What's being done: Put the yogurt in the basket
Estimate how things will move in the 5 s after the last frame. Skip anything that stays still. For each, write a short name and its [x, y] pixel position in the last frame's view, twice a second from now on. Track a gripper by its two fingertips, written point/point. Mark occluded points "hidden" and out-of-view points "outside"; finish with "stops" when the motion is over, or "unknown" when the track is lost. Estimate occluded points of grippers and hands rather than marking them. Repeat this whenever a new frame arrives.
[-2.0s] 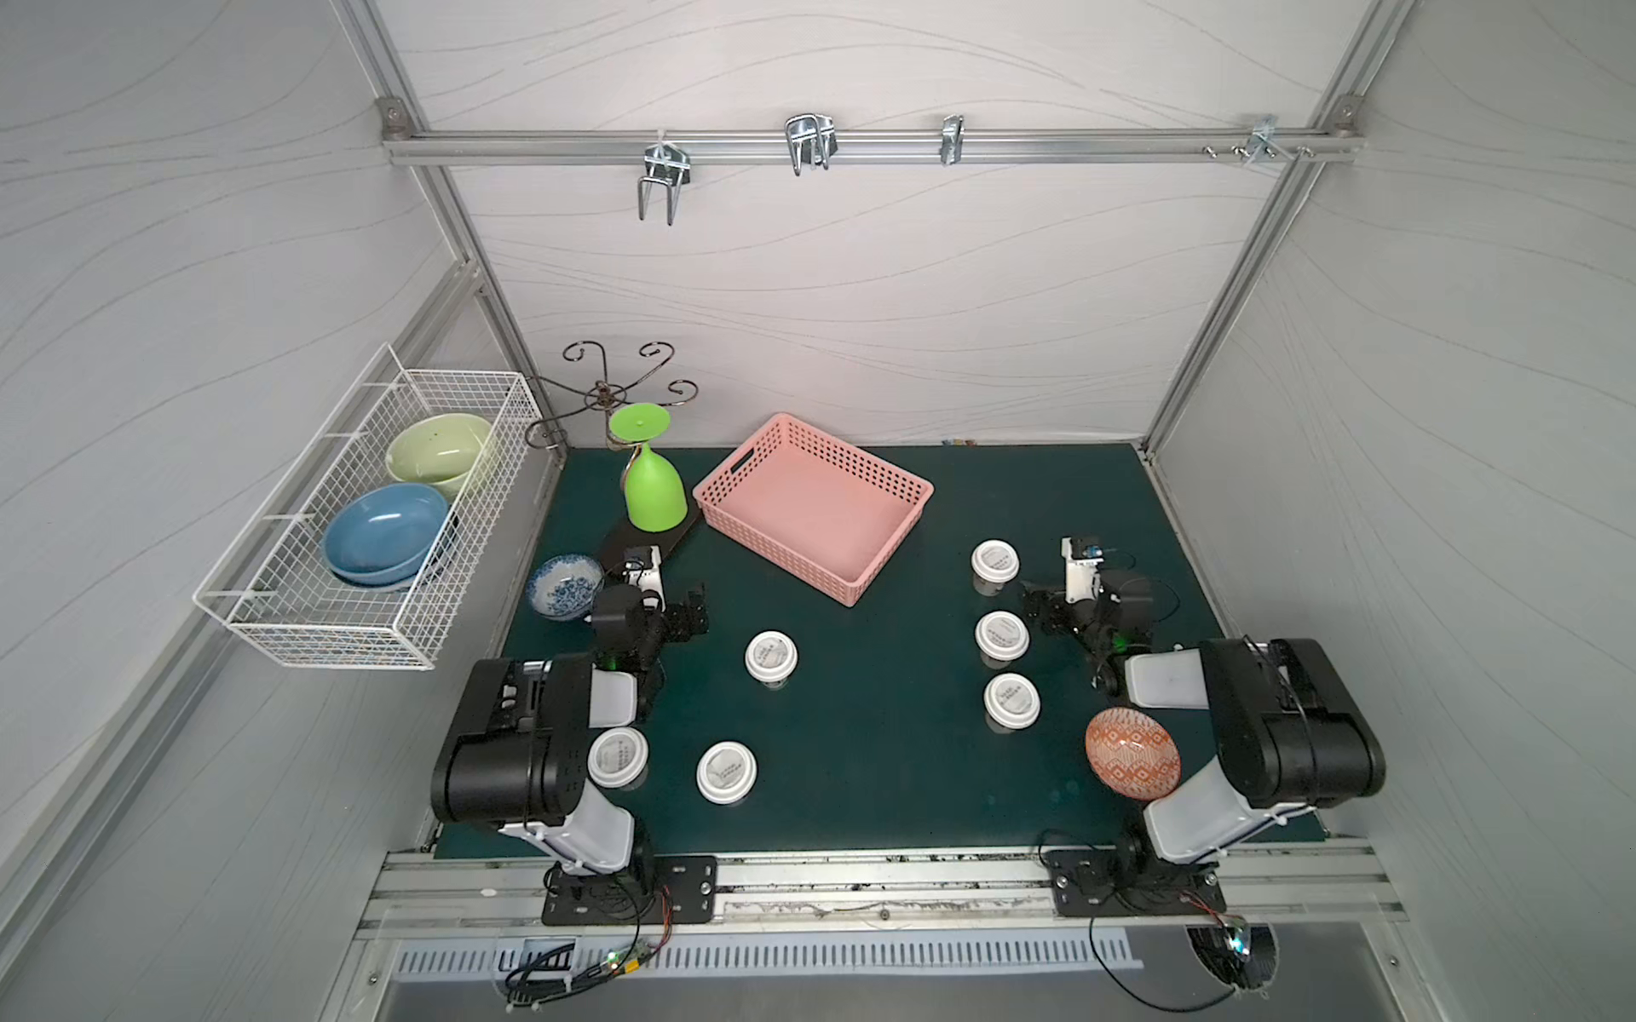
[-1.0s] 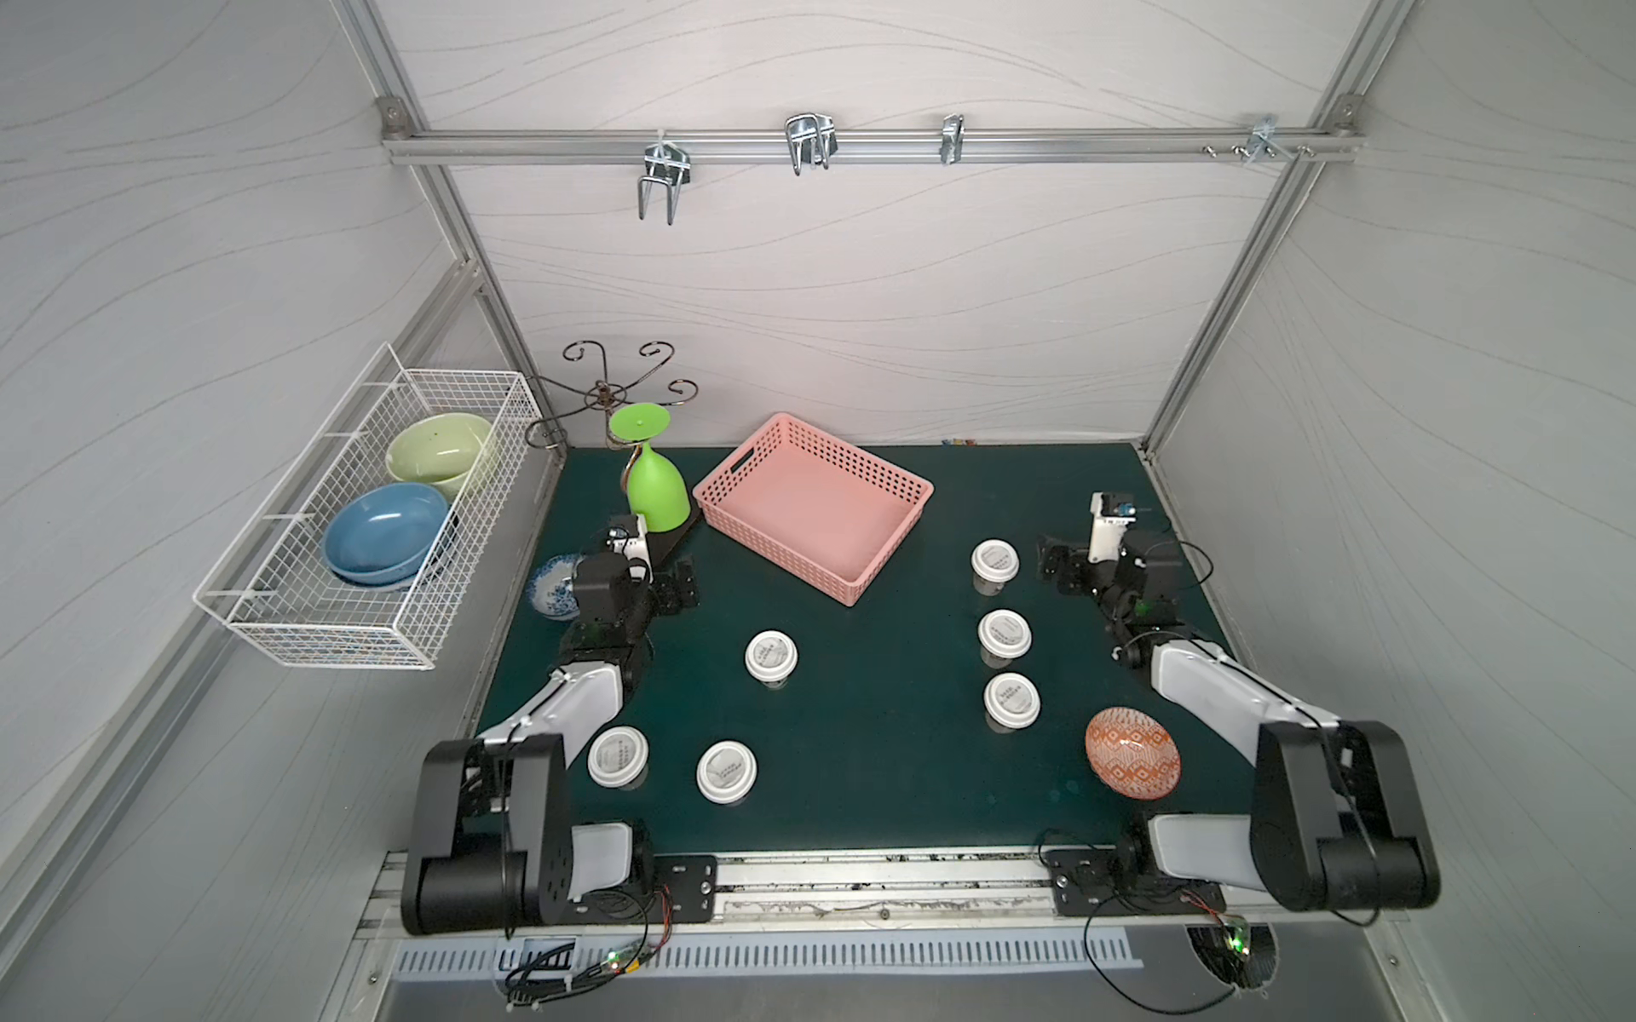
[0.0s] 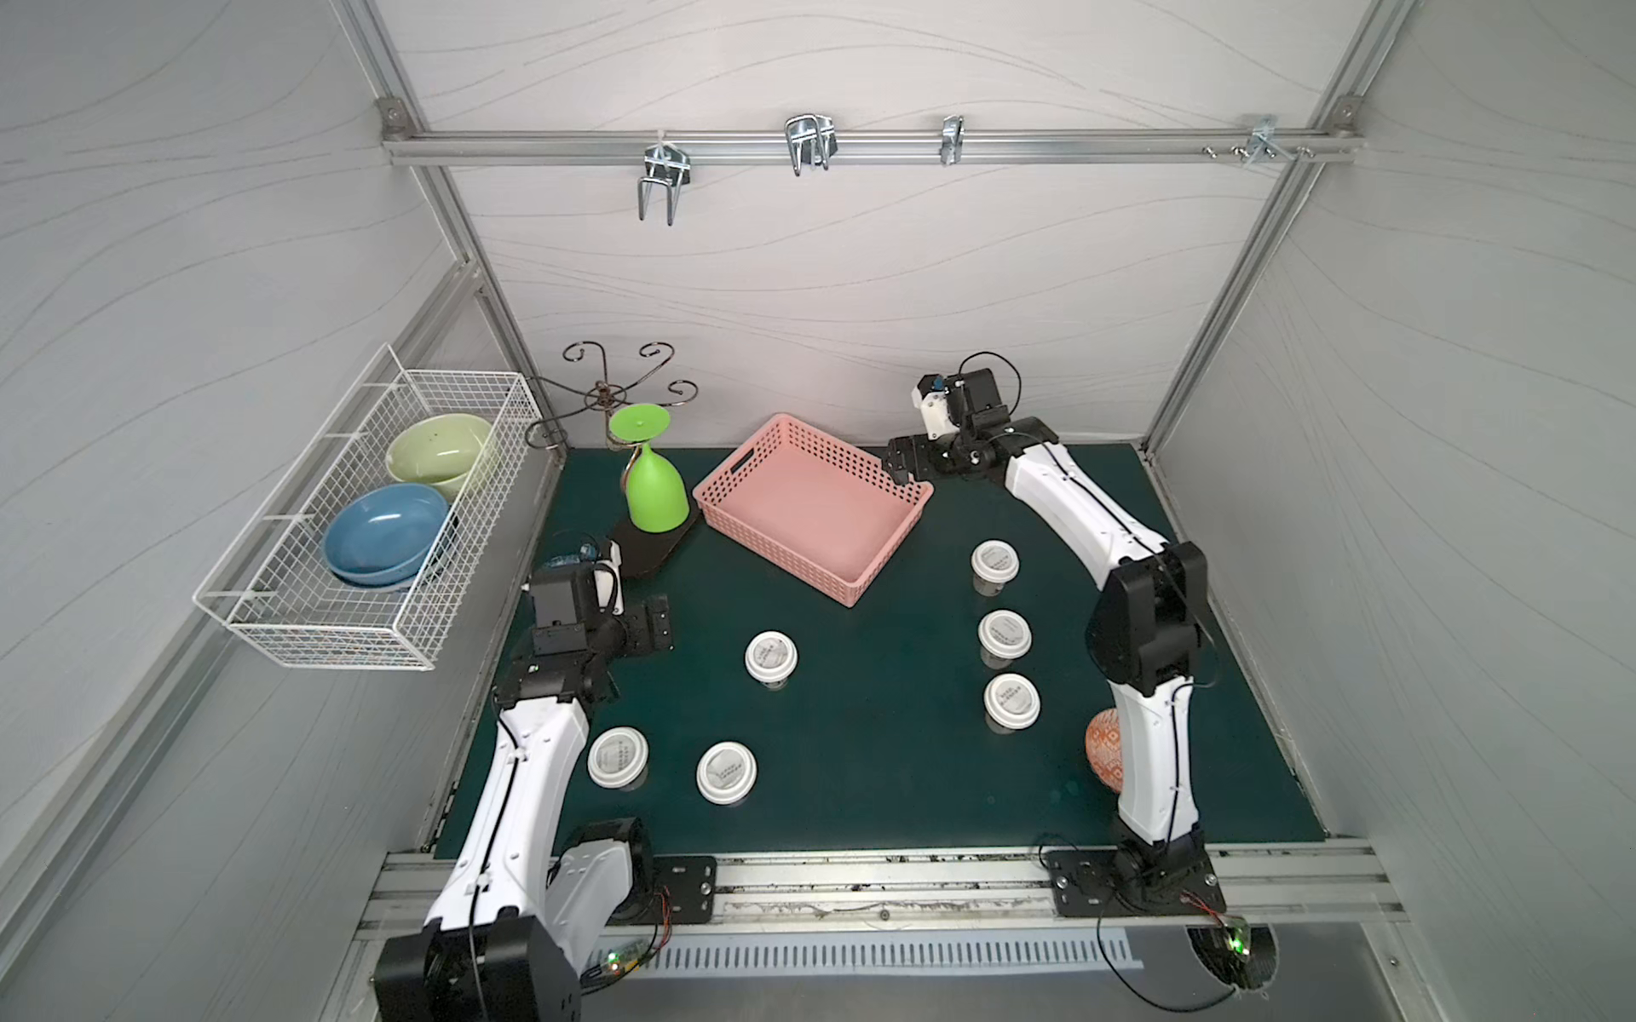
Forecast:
pink plastic basket: [813, 506] [813, 506] [813, 506] [814, 505] [818, 503] [812, 504] [821, 501] [853, 488] [884, 485] [910, 519] [905, 567]
right gripper: [884, 445]/[892, 483] [870, 455]/[878, 492] [855, 466]/[865, 501] [851, 463]/[861, 496] [864, 439]/[872, 473] [871, 459]/[880, 489] [895, 468]/[902, 489] [920, 464]/[926, 484] [946, 469]/[951, 490] [974, 517]/[979, 539] [969, 571]/[972, 594]

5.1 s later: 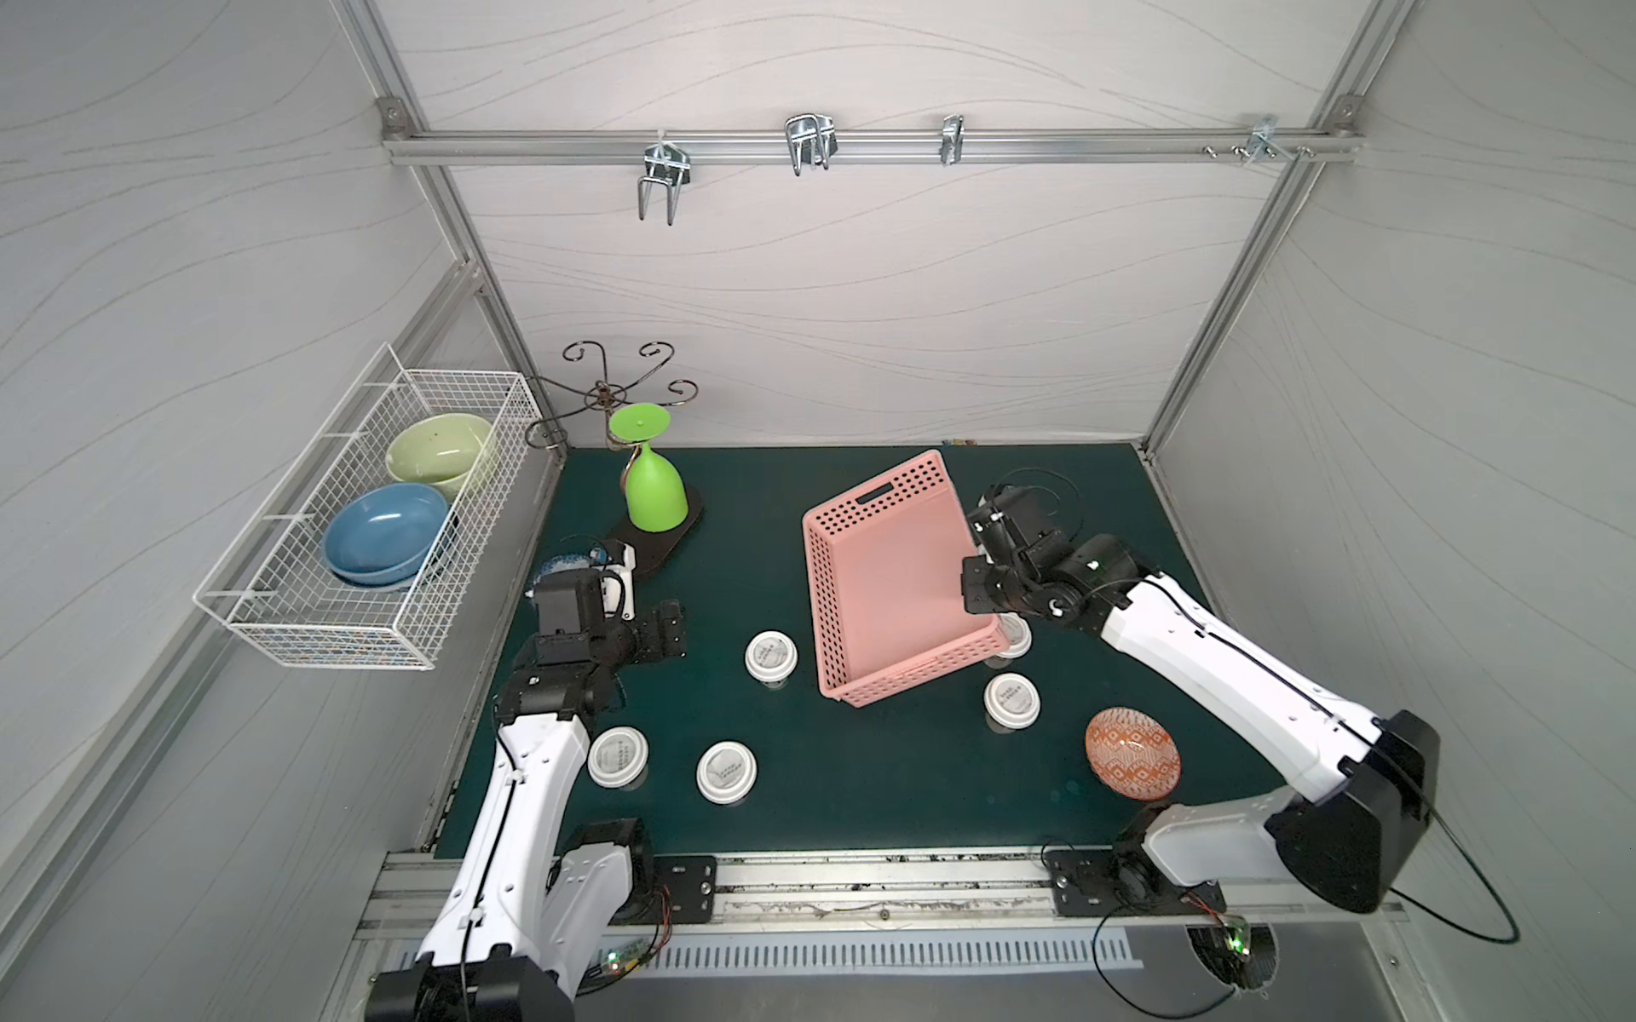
pink plastic basket: [902, 577] [905, 588] [905, 592] [905, 593] [905, 593] [905, 593] [901, 593] [864, 606] [864, 623] stops
white yogurt cup: [772, 659] [772, 659] [772, 659] [772, 659] [772, 659] [772, 659] [756, 645] [731, 613] [774, 555] [818, 544] [823, 562]
left gripper: [685, 606]/[683, 654] [720, 620]/[711, 668] [766, 641]/[747, 687] [783, 640]/[765, 685] [792, 636]/[777, 679] [790, 636]/[777, 675] [774, 624]/[763, 664] [749, 590]/[744, 636] [795, 532]/[785, 575] [843, 516]/[831, 554] [850, 531]/[838, 568]
right gripper: [966, 583]/[969, 606] [969, 598]/[972, 621] [973, 607]/[976, 630] [974, 608]/[977, 631] [974, 608]/[977, 631] [974, 608]/[977, 631] [968, 608]/[970, 631] [938, 616]/[941, 639] [953, 606]/[956, 646] [1005, 590]/[1007, 641] [1033, 591]/[1036, 645]

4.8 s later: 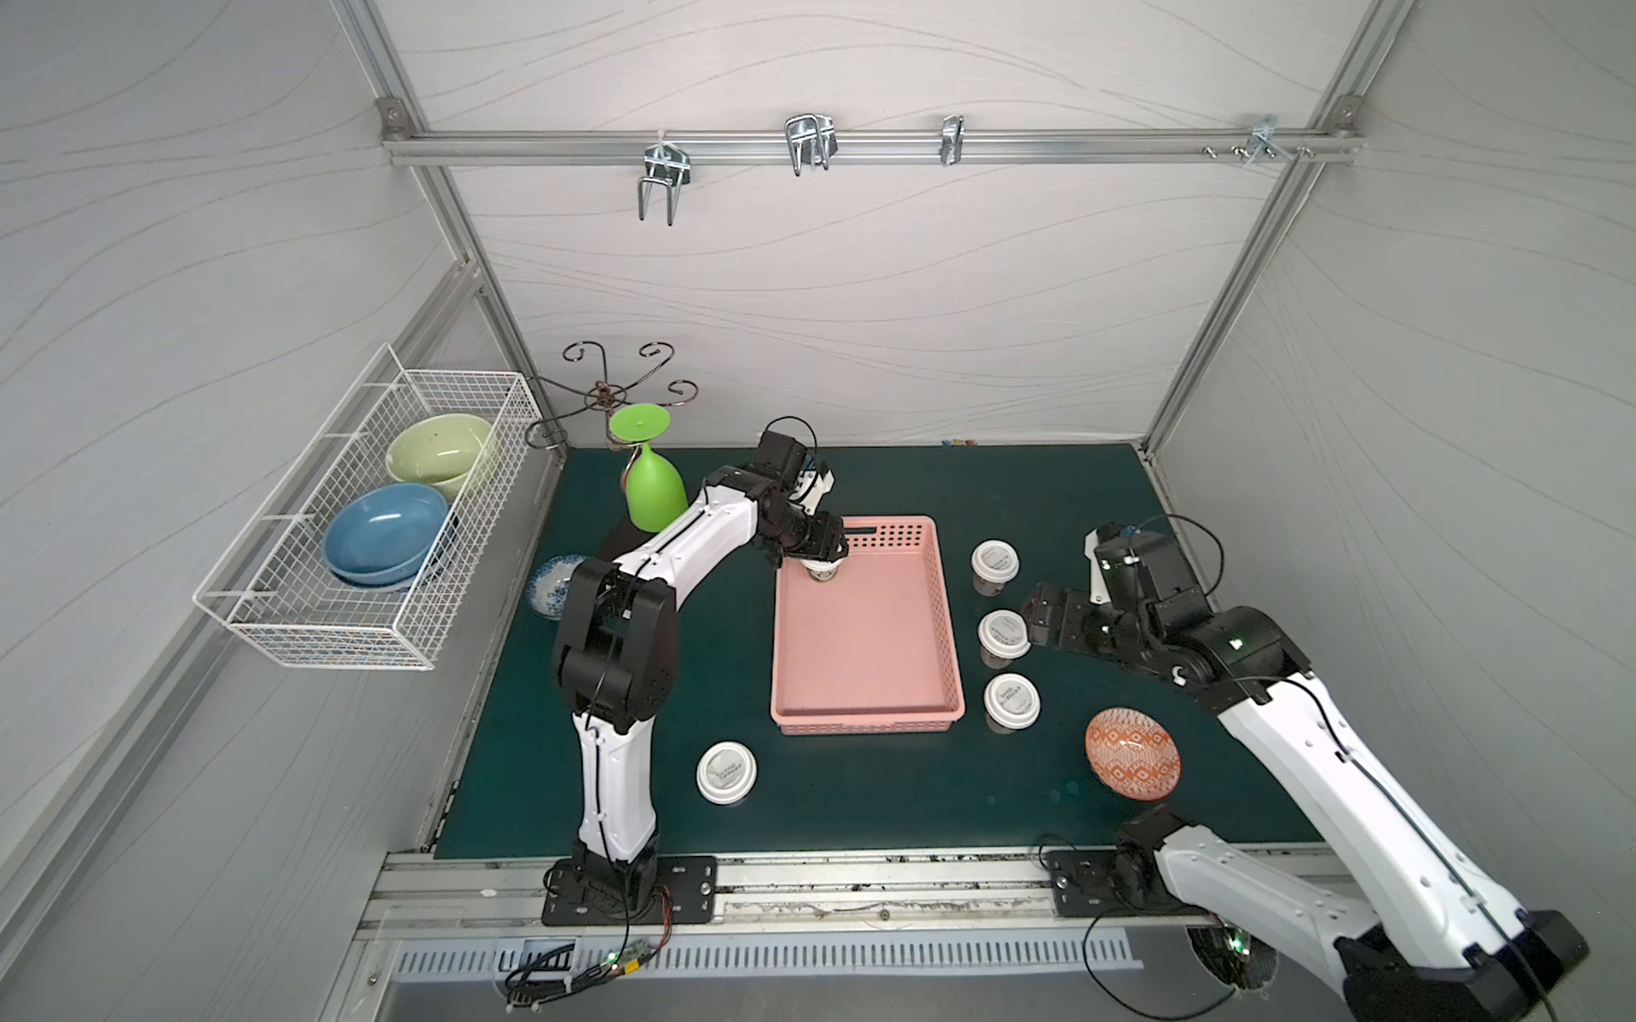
white yogurt cup: [1002, 639] [1002, 639] [1002, 639] [1002, 639] [1002, 639] [1002, 639] [1002, 639] [1002, 639] [1005, 639] [1010, 630] [999, 594]
left gripper: [849, 526]/[836, 562] [851, 539]/[841, 577] [859, 534]/[849, 577] [841, 529]/[828, 575] [796, 570]/[781, 620] [752, 611]/[734, 664] [737, 616]/[723, 670] stops
right gripper: [1030, 590]/[1033, 644] [1038, 593]/[1040, 646] [1035, 595]/[1038, 649] [1015, 600]/[1020, 652] [996, 597]/[1002, 646] [977, 593]/[984, 641] [977, 593]/[984, 639] [981, 596]/[987, 640] [987, 603]/[989, 641] [990, 592]/[995, 632] [981, 557]/[986, 598]

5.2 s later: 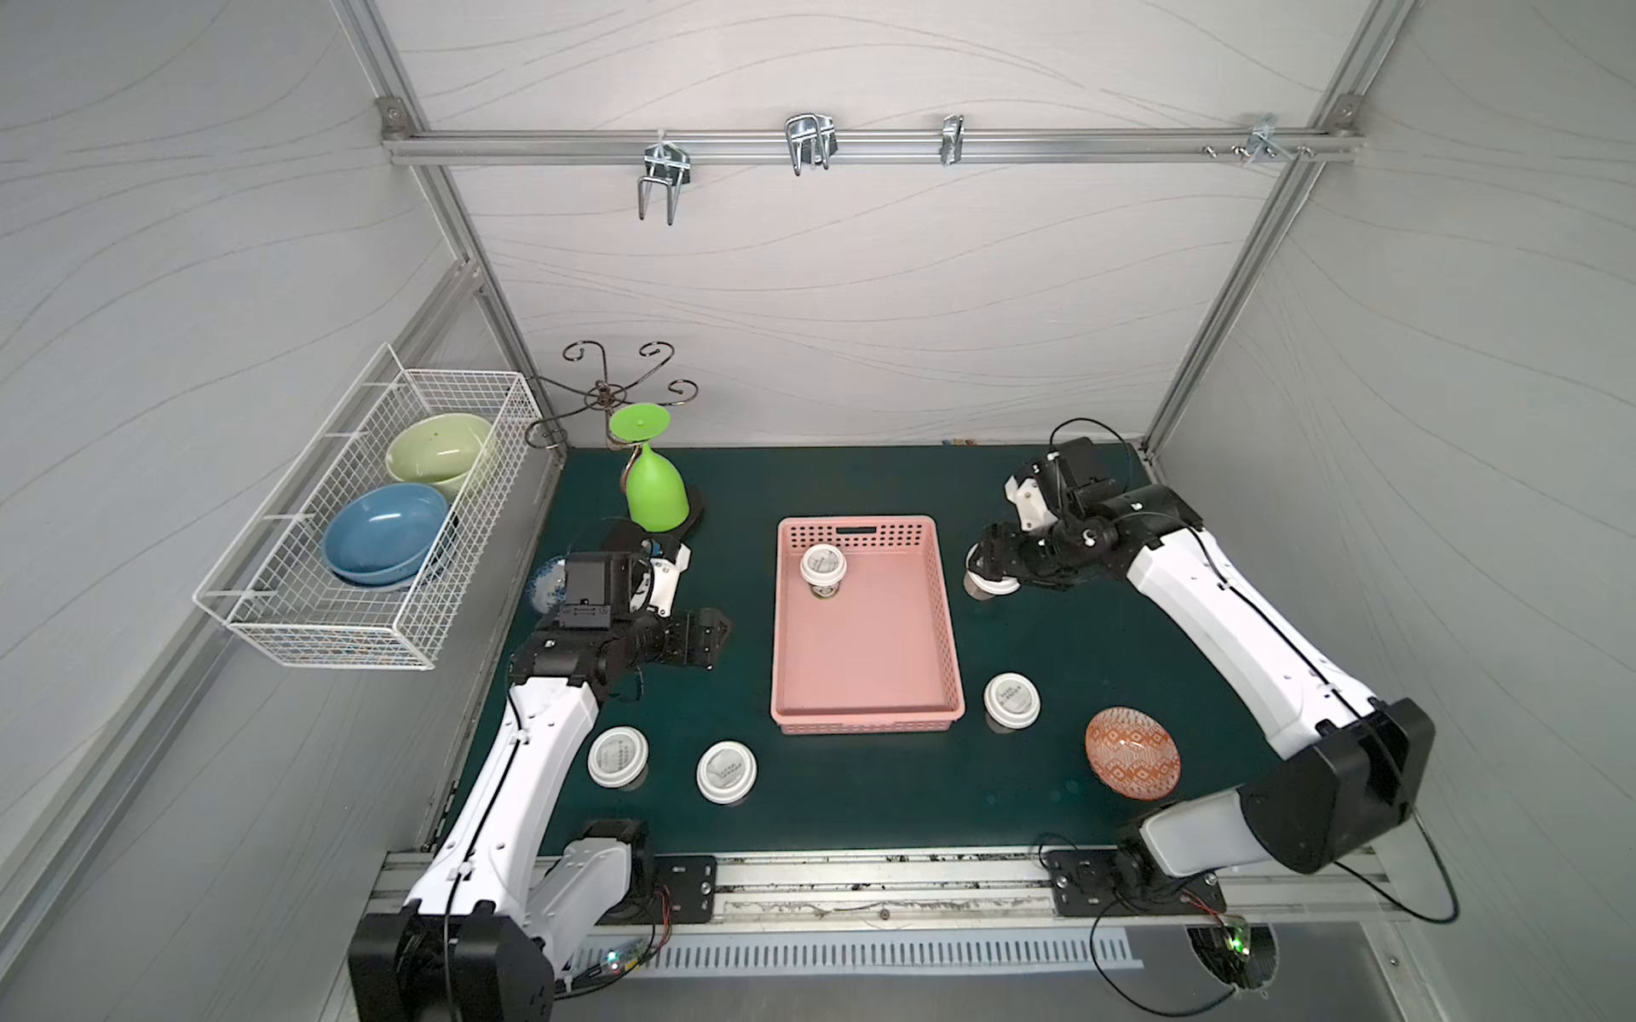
white yogurt cup: [989, 572] [920, 557] [882, 562] stops
left gripper: [729, 613]/[716, 667] [729, 613]/[716, 667] [729, 613]/[716, 667] [730, 617]/[716, 670] [735, 628]/[714, 681] [741, 673]/[705, 722] [739, 738]/[690, 776] [738, 762]/[685, 794] stops
right gripper: [974, 537]/[979, 577] [902, 519]/[905, 560] [864, 524]/[867, 562] [856, 528]/[858, 568] [859, 524]/[862, 570] [893, 515]/[898, 564] [964, 531]/[969, 583] [1016, 565]/[1022, 618] [1027, 595]/[1035, 649] [1031, 611]/[1041, 665] [1033, 613]/[1043, 666]

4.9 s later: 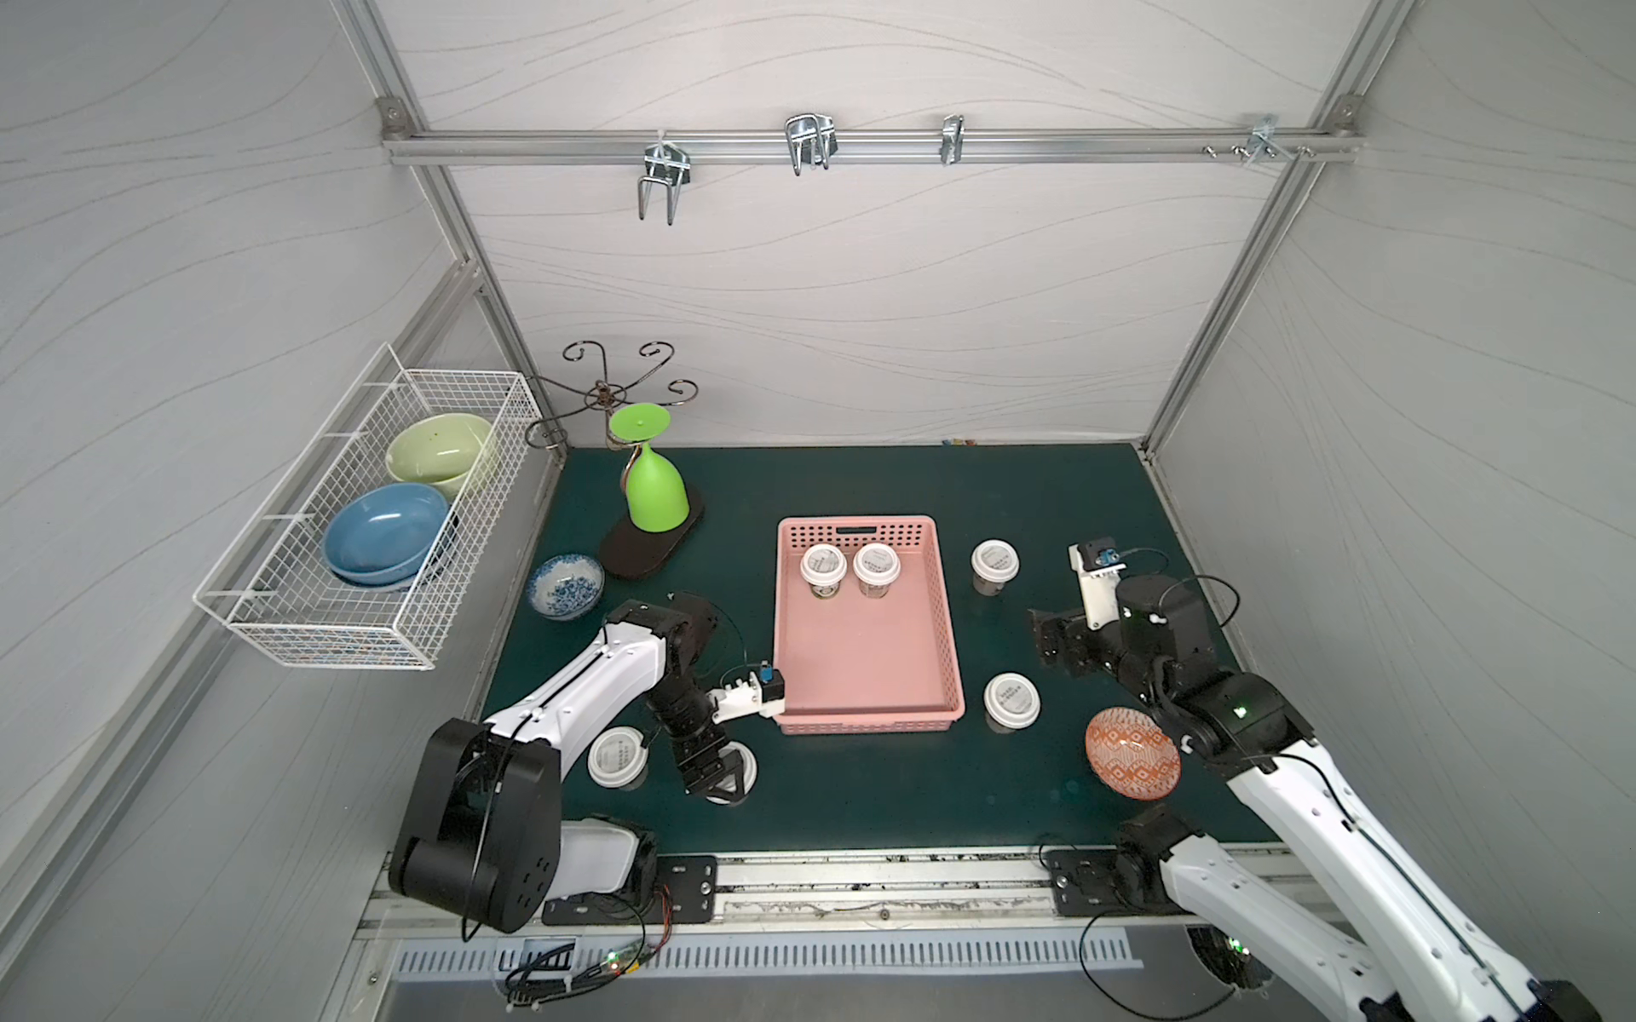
white yogurt cup: [726, 772] [726, 772] [755, 720] [784, 669] [818, 629] stops
left gripper: [744, 772]/[695, 795] [741, 774]/[700, 795] [771, 724]/[729, 743] [801, 673]/[758, 692] [833, 634]/[790, 652] [843, 628]/[804, 646] [854, 623]/[813, 641] [844, 613]/[803, 636] [800, 626]/[762, 669] [745, 613]/[723, 666] [712, 621]/[702, 677]
right gripper: [1033, 613]/[1043, 667] [1033, 611]/[1043, 664] [1035, 611]/[1045, 664] [1036, 611]/[1047, 664] [1038, 611]/[1048, 664] [1036, 611]/[1047, 664] [1035, 611]/[1046, 664] [1025, 613]/[1035, 664] [1012, 549]/[1015, 601] [998, 529]/[995, 575] [987, 521]/[981, 564]

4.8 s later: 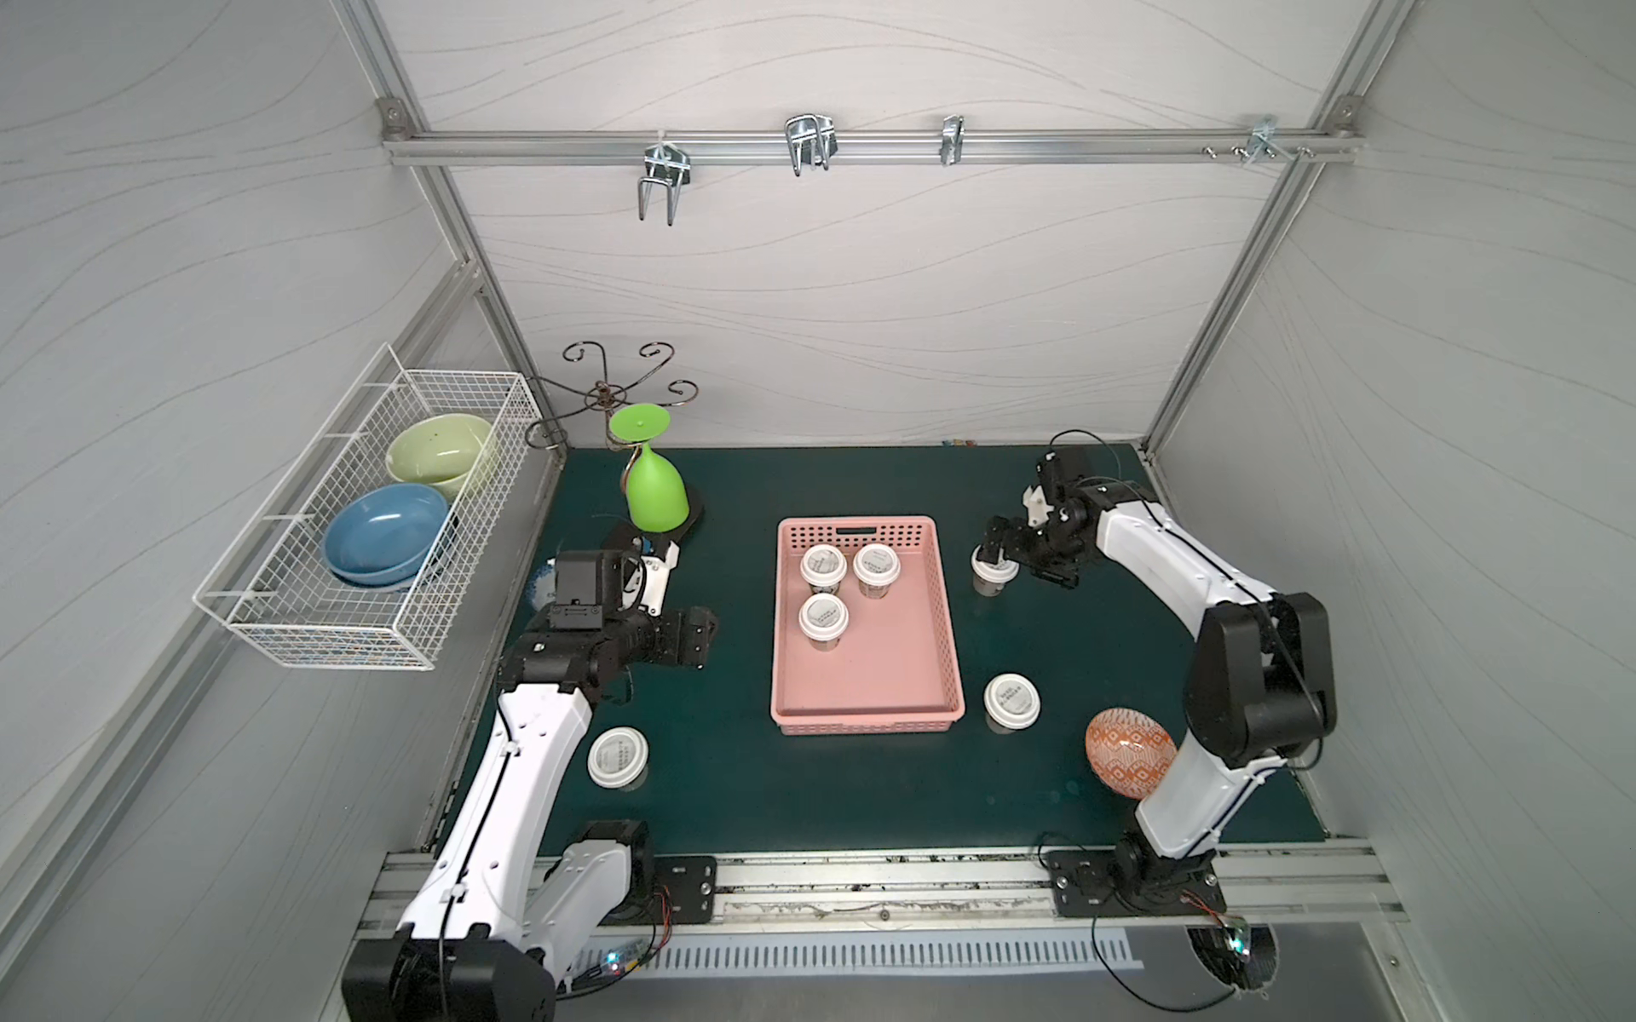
white yogurt cup: [994, 567] [994, 567] [997, 570] [1000, 569] [1004, 567] [975, 586] [921, 615] [896, 623] [884, 621] stops
left gripper: [716, 613]/[703, 669] [706, 634]/[700, 687] [706, 636]/[700, 687] [704, 634]/[699, 686] [703, 632]/[698, 685] [703, 631]/[698, 685] [701, 631]/[696, 685] [700, 631]/[695, 685] [700, 631]/[695, 685] [702, 639]/[689, 694] [692, 669]/[663, 721]
right gripper: [989, 521]/[984, 565] [984, 521]/[977, 562] [987, 529]/[982, 565] [991, 527]/[985, 563] [996, 524]/[989, 562] [959, 543]/[956, 585] [901, 574]/[900, 617] [874, 583]/[875, 626] [860, 583]/[862, 626] [879, 568]/[883, 616] [949, 553]/[956, 606]

